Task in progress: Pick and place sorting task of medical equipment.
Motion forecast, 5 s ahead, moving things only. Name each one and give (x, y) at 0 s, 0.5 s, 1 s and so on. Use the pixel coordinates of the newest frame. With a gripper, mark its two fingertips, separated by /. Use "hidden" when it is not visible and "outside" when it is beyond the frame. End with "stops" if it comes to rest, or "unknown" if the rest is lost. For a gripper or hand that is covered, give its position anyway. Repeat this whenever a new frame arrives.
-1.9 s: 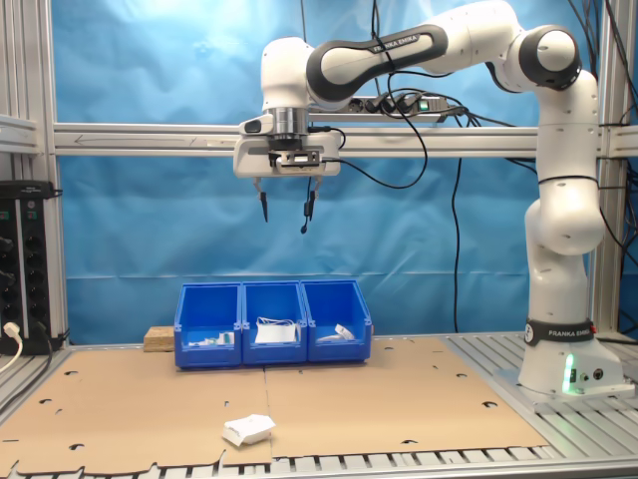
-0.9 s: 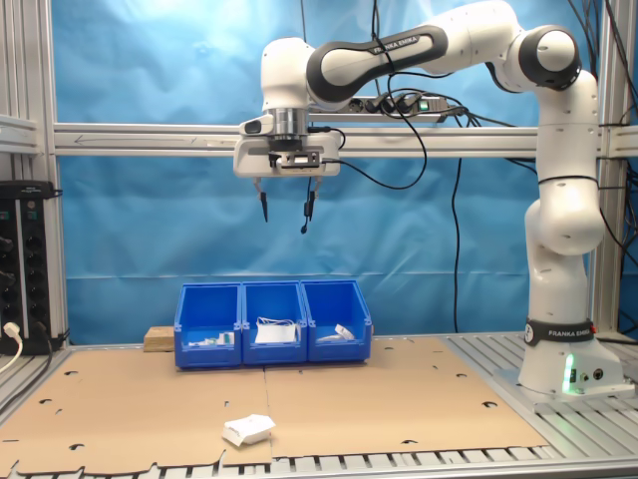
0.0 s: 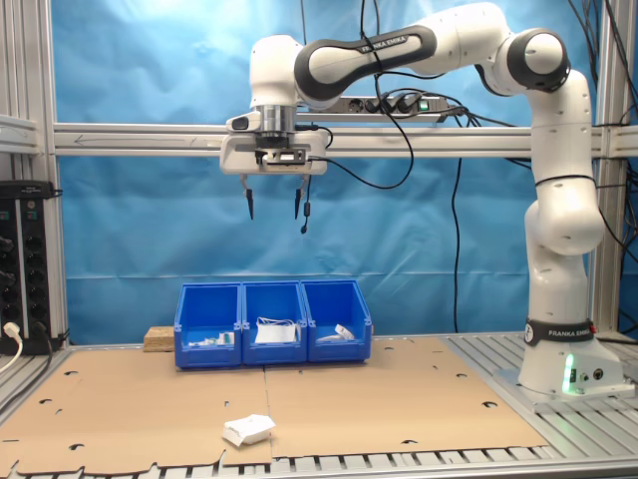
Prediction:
gripper: (253, 219)/(295, 219) (243, 251)/(284, 248) (249, 284)/(289, 276) (249, 287)/(290, 279) (253, 294)/(296, 284) (255, 317)/(300, 306) (248, 341)/(292, 331) (239, 358)/(284, 350) (235, 366)/(281, 359) (233, 382)/(279, 376) (231, 392)/(277, 386)

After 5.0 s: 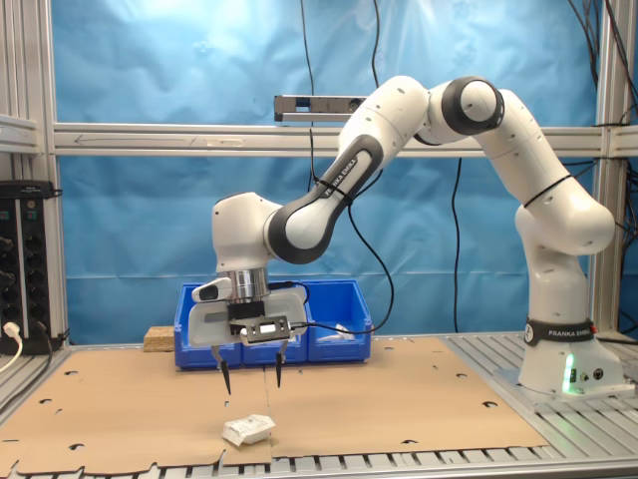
white wrapped bandage packet: (248, 430) (248, 430) (248, 430) (248, 430) (246, 430) (246, 430) (246, 430) (246, 430) (246, 430) (248, 423) (245, 411)
gripper: (231, 392)/(277, 386) (229, 403)/(275, 395) (235, 419)/(279, 409) (231, 427)/(272, 417) (225, 426)/(265, 417) (227, 430)/(264, 421) (231, 436)/(267, 426) (232, 437)/(268, 427) (232, 437)/(268, 427) (235, 436)/(264, 427) (245, 432)/(254, 430)

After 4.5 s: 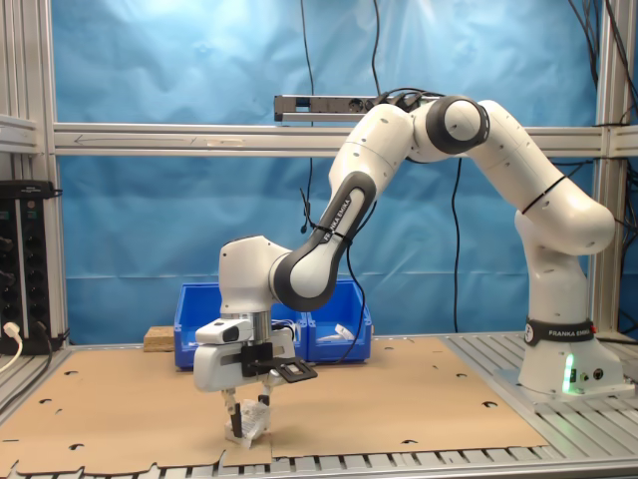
white wrapped bandage packet: (248, 423) (245, 411) (240, 358) (235, 278) (263, 256) (299, 247) (325, 246) (330, 256) (328, 261) (326, 263) (323, 262)
gripper: (235, 436)/(264, 427) (245, 432)/(254, 430) (229, 386)/(234, 385) (225, 293)/(231, 293) (258, 246)/(263, 246) (300, 245)/(306, 245) (326, 257)/(331, 256) (329, 267)/(333, 266) (327, 275)/(332, 275) (322, 273)/(327, 273) (320, 272)/(324, 272)

